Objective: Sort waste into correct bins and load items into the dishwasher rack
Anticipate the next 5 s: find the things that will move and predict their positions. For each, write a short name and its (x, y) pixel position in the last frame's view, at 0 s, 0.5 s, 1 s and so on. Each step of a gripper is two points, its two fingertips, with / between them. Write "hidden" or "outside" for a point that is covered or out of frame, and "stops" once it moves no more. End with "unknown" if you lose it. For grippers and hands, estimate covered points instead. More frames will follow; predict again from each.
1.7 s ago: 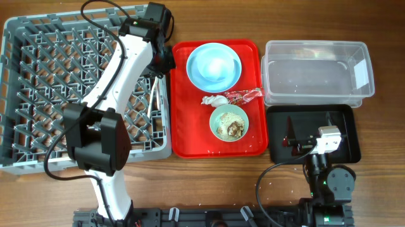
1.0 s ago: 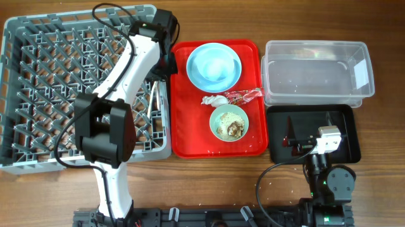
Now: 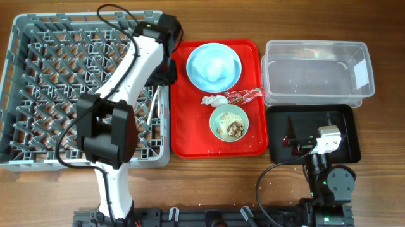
light blue bowl: (215, 65) (215, 65) (215, 65) (215, 65) hidden (215, 65) (215, 65) (154, 67) (121, 69) (126, 82) (123, 86)
robot's left gripper: (152, 85)/(164, 84) (150, 62)/(167, 58) (153, 83)/(170, 80) (165, 74)/(193, 68) (232, 59)/(243, 59) (230, 67)/(238, 68) (229, 68)/(229, 68) (160, 70)/(160, 70) (125, 53)/(125, 53) (118, 75)/(119, 67) (96, 65)/(98, 62)

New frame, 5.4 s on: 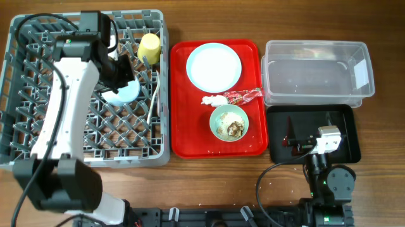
light blue plate: (214, 67) (214, 67) (214, 67) (214, 67) (215, 66) (200, 58) (161, 43) (122, 29) (105, 25) (104, 30) (102, 35)
robot's left gripper: (125, 83)/(125, 83) (108, 76)/(111, 75) (143, 79)/(144, 79) (208, 85)/(215, 85) (192, 75)/(201, 74) (191, 78)/(199, 77) (196, 75)/(197, 75) outside (68, 14)/(68, 14) (70, 2)/(70, 2) (84, 19)/(84, 19)

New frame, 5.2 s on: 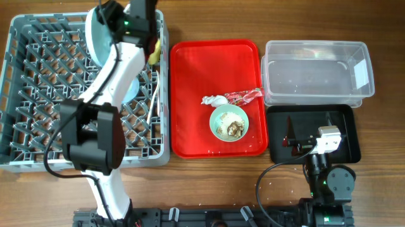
green bowl: (229, 123) (229, 123) (229, 123) (229, 123) (229, 123) (229, 123) (229, 123) (232, 123) (253, 122) (290, 128) (319, 129)
rice and food scraps: (231, 125) (231, 125) (231, 125) (231, 125) (231, 125) hidden hidden hidden (255, 127) (293, 134) (319, 147)
robot's left gripper: (99, 9)/(114, 22) (107, 29)/(149, 27) (117, 36)/(157, 33) stops
robot's right gripper: (290, 116)/(326, 113) (289, 116)/(325, 113) (289, 116)/(325, 113) (298, 114)/(331, 111) (268, 85)/(277, 88) (200, 123)/(231, 121) (209, 129)/(219, 129) (213, 128)/(214, 128) (235, 116)/(235, 116) (299, 112)/(300, 112) (320, 121)/(320, 121)

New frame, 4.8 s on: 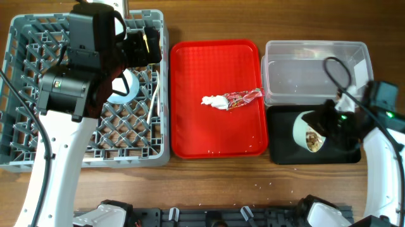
green bowl: (309, 131) (326, 122) (331, 110) (315, 107) (273, 99) (245, 110) (219, 122) (192, 134) stops
rice and food scraps: (314, 138) (322, 148) (323, 140) stops
crumpled white napkin: (215, 102) (215, 102) (215, 102) (215, 102) (215, 102) (215, 102) (215, 102) (215, 102) (214, 102) (212, 87) hidden
robot's right gripper: (302, 117)/(302, 117) (331, 115)/(331, 115) (343, 104)/(343, 104) (338, 102)/(338, 102) (274, 85)/(274, 85) (190, 130)/(190, 130) (177, 114)/(194, 108) (213, 91)/(228, 89) (212, 101)/(225, 99) (218, 97)/(219, 97) (291, 72)/(292, 73)

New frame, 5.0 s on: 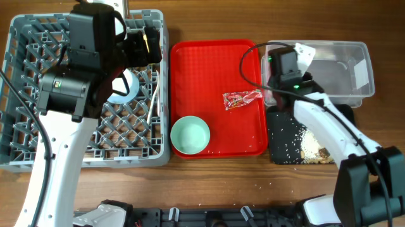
red candy wrapper: (242, 98) (243, 99) (244, 101) (243, 102) hidden hidden (242, 125) (241, 125) (241, 124) (239, 125) (238, 125)
robot's right gripper: (292, 73)/(293, 73) (280, 73)/(296, 79) (211, 94)/(211, 94) (228, 85)/(228, 85) (214, 108)/(215, 108) (229, 97)/(229, 97) (227, 114)/(229, 114) (227, 110)/(250, 127) (245, 119)/(253, 128) (240, 117)/(248, 126) (240, 119)/(246, 125)

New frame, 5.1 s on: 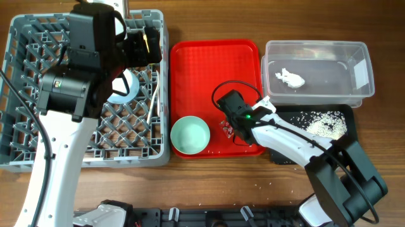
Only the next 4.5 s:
red candy wrapper: (237, 125) (236, 124) (237, 126) (238, 126) (237, 126) hidden hidden hidden (328, 85) (328, 85)
robot's right gripper: (240, 118)/(246, 125) (237, 107)/(247, 119) (223, 114)/(241, 118) (228, 126)/(240, 113) (232, 135)/(245, 115) (231, 130)/(236, 123) (230, 82)/(230, 82) (324, 52)/(324, 52) (310, 57)/(338, 69) (296, 56)/(330, 48)

